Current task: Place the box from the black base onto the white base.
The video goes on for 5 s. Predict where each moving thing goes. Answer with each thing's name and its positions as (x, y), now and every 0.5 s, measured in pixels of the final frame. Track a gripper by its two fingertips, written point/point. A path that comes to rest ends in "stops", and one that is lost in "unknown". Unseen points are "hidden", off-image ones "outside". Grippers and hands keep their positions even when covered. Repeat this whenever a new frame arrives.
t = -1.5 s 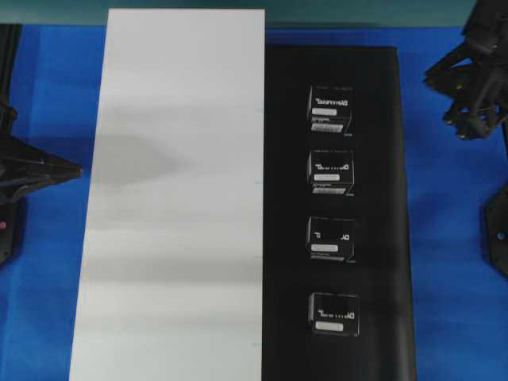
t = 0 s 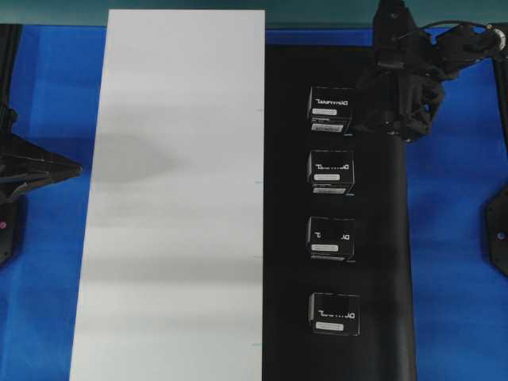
black Dynamixel box: (329, 110) (330, 109) (330, 108) (330, 107) (310, 85) (275, 80) (249, 82) (243, 82) stops
robot's right gripper: (355, 129)/(357, 81) (336, 135)/(336, 88) (329, 134)/(329, 92) (330, 126)/(330, 98) (320, 102)/(317, 73) (273, 97)/(270, 66) (244, 101)/(242, 70) (243, 98)/(242, 68) (242, 101)/(241, 70) (242, 104)/(241, 69) (238, 115)/(238, 61)

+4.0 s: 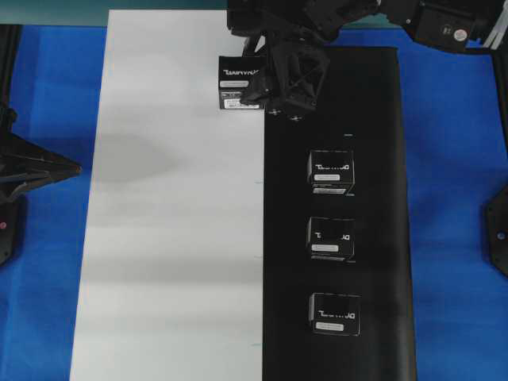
robot's right gripper: (242, 101)/(241, 70) (242, 103)/(241, 70) (238, 115)/(238, 61) (260, 119)/(259, 64) (305, 111)/(307, 56) (342, 124)/(343, 65) (378, 143)/(380, 79) (387, 151)/(388, 86) stops

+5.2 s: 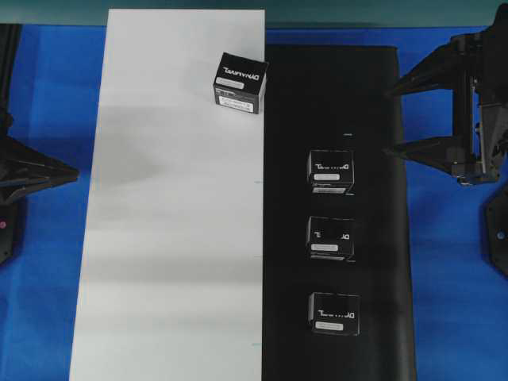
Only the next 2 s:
robot's left gripper: (75, 168)/(75, 168) (75, 168)/(75, 168) (75, 168)/(75, 168) (74, 168)/(74, 168) (64, 164)/(64, 164)
robot's right gripper: (389, 154)/(390, 89) (390, 154)/(391, 89) (393, 154)/(395, 89) (394, 155)/(396, 90) (404, 157)/(409, 93)

